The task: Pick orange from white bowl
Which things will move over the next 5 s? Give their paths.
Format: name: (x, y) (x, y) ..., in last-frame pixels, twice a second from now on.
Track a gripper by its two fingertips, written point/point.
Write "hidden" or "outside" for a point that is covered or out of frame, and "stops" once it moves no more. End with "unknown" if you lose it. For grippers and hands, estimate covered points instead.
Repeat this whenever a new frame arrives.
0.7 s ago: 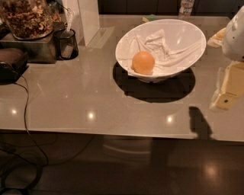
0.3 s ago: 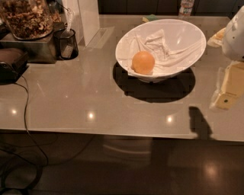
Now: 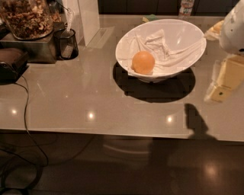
robot gripper: (210, 101)/(205, 35) (176, 72)/(171, 13) (163, 60)/(158, 4) (156, 57)/(152, 3) (143, 54)/(139, 5) (138, 58)/(140, 12) (135, 58)/(141, 14) (138, 63)/(146, 22) (138, 63)/(145, 29) (136, 62)/(142, 36) (136, 67)/(143, 45)

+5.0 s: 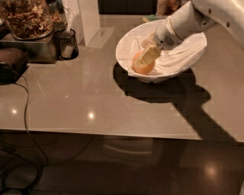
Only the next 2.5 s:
orange: (143, 62) (143, 62) (143, 62) (144, 61) (151, 55) (161, 52)
robot gripper: (136, 67)/(143, 45) (136, 71)/(143, 51) (136, 72)/(142, 54) (138, 70)/(143, 53) (142, 66)/(148, 46) (151, 62)/(157, 42)

